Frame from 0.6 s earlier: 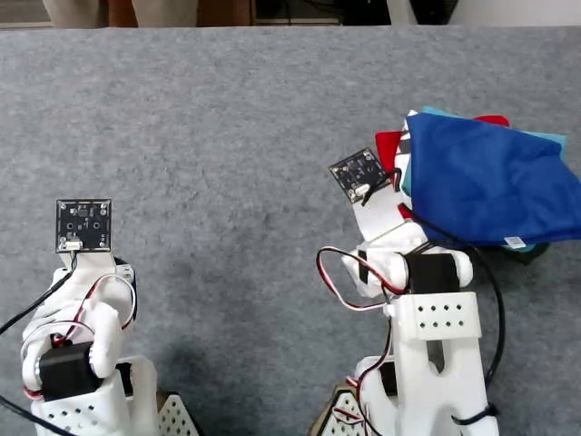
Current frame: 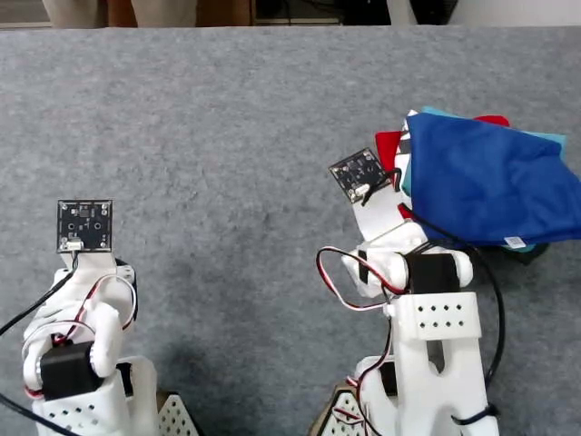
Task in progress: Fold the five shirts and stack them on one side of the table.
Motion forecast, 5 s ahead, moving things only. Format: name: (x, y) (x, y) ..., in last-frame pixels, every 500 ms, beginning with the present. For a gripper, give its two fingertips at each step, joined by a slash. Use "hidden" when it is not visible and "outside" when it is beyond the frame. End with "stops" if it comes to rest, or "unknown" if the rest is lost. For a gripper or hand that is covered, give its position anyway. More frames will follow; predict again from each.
left gripper: (108, 290)/(99, 290) (107, 292)/(98, 292) (106, 295)/(97, 295) (115, 301)/(106, 302) (122, 307)/(113, 307) stops
right gripper: (394, 243)/(385, 248) (393, 246)/(384, 251) (392, 249)/(383, 254) (389, 278)/(379, 281) (385, 299)/(376, 301) (382, 301)/(373, 303) stops

